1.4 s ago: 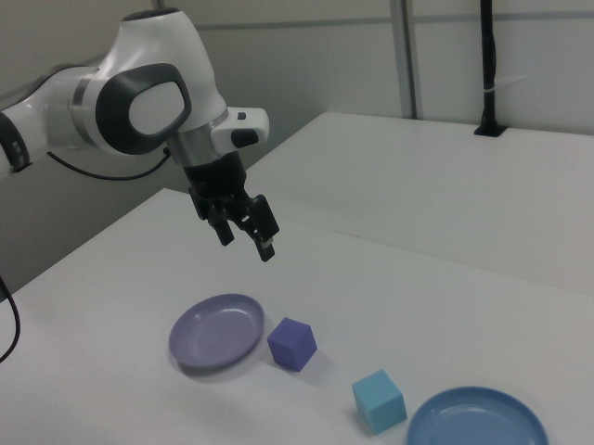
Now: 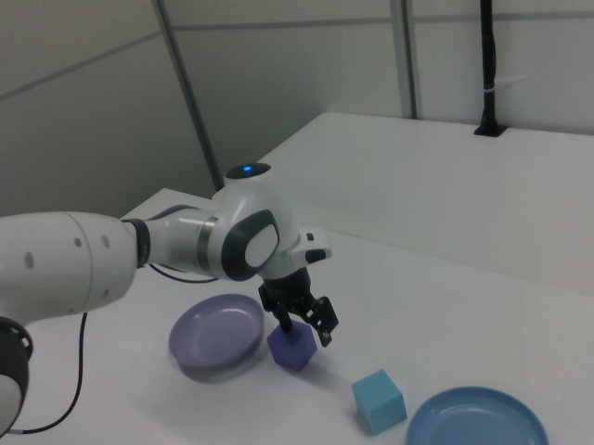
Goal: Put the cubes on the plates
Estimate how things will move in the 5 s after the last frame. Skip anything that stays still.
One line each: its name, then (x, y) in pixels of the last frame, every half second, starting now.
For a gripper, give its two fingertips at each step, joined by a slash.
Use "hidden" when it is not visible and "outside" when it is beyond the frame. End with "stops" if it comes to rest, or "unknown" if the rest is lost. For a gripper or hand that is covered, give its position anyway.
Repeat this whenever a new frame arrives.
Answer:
purple cube: (292, 344) (291, 339) (292, 338) (282, 335) (253, 327) (224, 319) (214, 331) (210, 338) stops
gripper: (326, 344)/(290, 331) (320, 325)/(284, 314) (304, 337)/(269, 327) (305, 343)/(280, 335) (281, 316)/(259, 311) (227, 316)/(207, 314) (229, 314)/(193, 313) (322, 318)/(290, 304) (367, 387)/(343, 359) (396, 406)/(372, 372) (394, 403)/(370, 371)

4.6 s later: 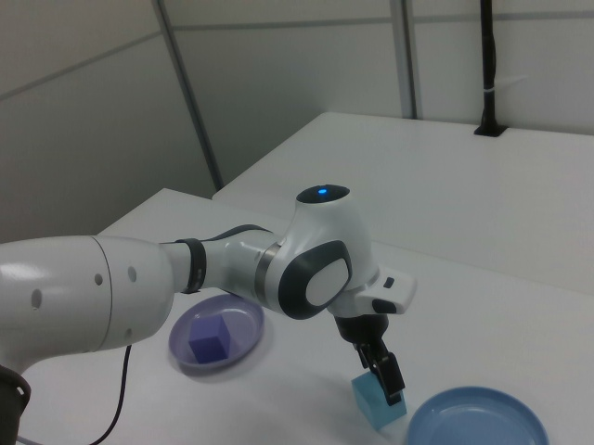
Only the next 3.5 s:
light blue cube: (379, 399) (390, 392) (400, 386) (411, 380) (444, 405) (470, 425) stops
gripper: (395, 402)/(371, 368) (393, 408)/(369, 375) (385, 406)/(367, 386) (418, 386)/(397, 368) outside/(469, 425) (468, 395)/(426, 365) (328, 292)/(291, 269) (263, 260)/(227, 244)

